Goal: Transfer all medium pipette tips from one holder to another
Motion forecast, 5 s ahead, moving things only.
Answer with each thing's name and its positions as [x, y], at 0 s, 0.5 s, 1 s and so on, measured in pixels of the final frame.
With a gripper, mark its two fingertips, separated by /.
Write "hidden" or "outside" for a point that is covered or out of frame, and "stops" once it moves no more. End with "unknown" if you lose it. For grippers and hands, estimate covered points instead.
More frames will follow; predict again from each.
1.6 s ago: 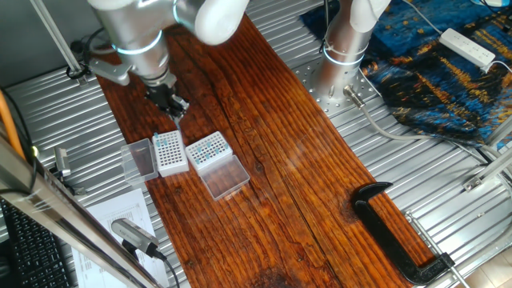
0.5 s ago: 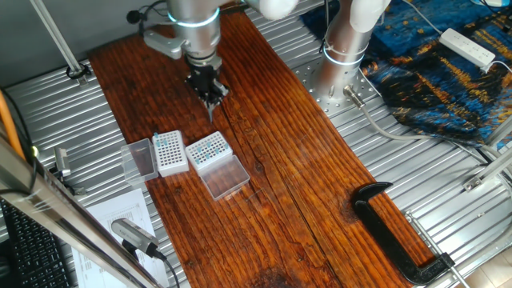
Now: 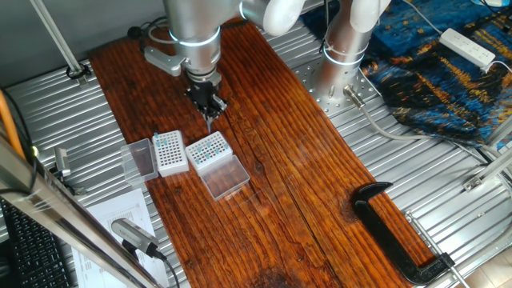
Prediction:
blue pipette tip: [209, 125] [209, 126] [210, 126] [212, 126] [215, 126] [216, 127] [216, 128] [217, 131] stops
gripper: [209, 119]/[208, 118] [209, 119]/[208, 118] [209, 120]/[208, 120] [211, 122]/[210, 121] [215, 120]/[214, 120] [217, 122]/[215, 121] [217, 123]/[215, 122] [216, 123]/[215, 123] [218, 124]/[213, 122] [215, 125]/[209, 122] [205, 129]/[200, 126]

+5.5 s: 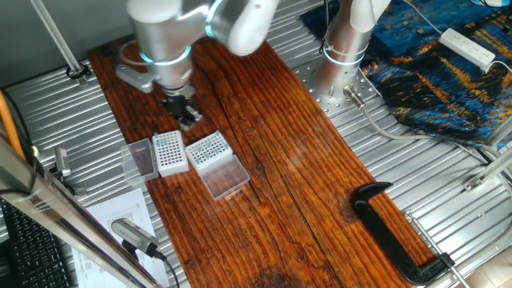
gripper: [191, 128]/[188, 126] [170, 132]/[170, 132] [167, 140]/[162, 137] [167, 141]/[162, 138] [167, 142]/[162, 138] [167, 143]/[162, 140] [166, 142]/[163, 141] [166, 142]/[163, 141] [166, 142]/[163, 141] [166, 142]/[163, 141] [164, 137]/[162, 137]

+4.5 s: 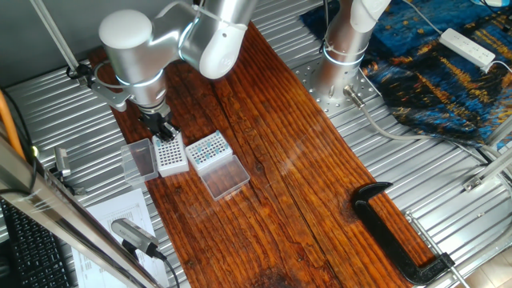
blue pipette tip: [168, 140] [168, 137] [167, 134] [173, 132] [189, 132] [198, 133] [202, 134] [205, 134] stops
gripper: [166, 142]/[163, 141] [164, 137]/[162, 137] [164, 132]/[162, 131] [170, 125]/[168, 124] [187, 126]/[185, 125] [193, 129]/[191, 128] [199, 128]/[198, 127] [203, 128]/[201, 127] stops

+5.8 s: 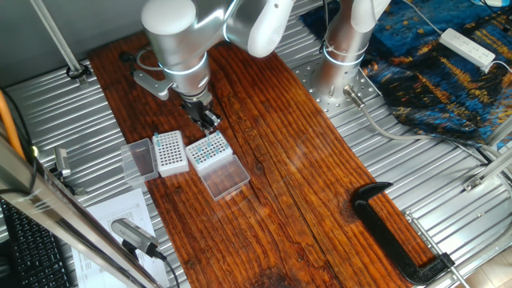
gripper: [206, 130]/[204, 129] [205, 130]/[204, 129] [206, 132]/[205, 131] [208, 133]/[202, 129] [199, 139]/[189, 132] [181, 136]/[176, 132] [173, 134]/[168, 131] [166, 138]/[161, 135] [162, 142]/[157, 139] stops

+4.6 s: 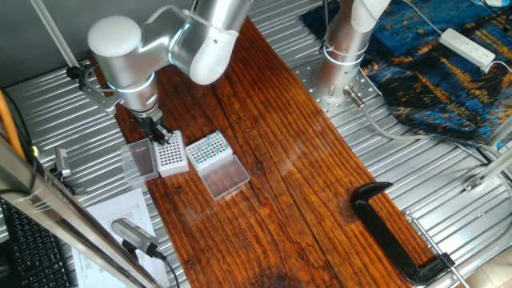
blue pipette tip: [158, 144] [158, 144] [158, 143] [158, 139] [158, 136] [174, 130] [187, 138] [193, 139] [196, 140] stops
gripper: [161, 144]/[156, 140] [161, 144]/[156, 141] [159, 143]/[157, 142] [158, 140]/[156, 139] [158, 132]/[157, 131] [170, 125]/[168, 124] [186, 131]/[185, 130] [191, 134]/[189, 133] [195, 134]/[193, 133] stops

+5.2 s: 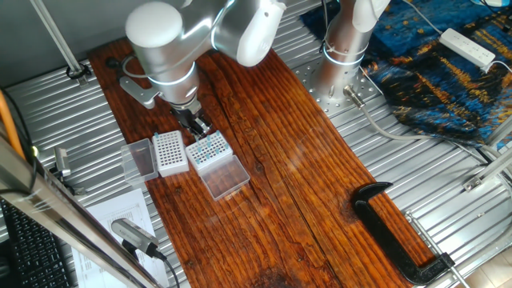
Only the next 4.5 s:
gripper: [196, 135]/[195, 133] [196, 132]/[194, 131] [196, 133]/[195, 132] [197, 133]/[195, 132] [196, 134]/[195, 133] [196, 135]/[194, 134] [192, 135]/[182, 128] [166, 131]/[161, 127] [161, 132]/[156, 129] [157, 135]/[153, 132]

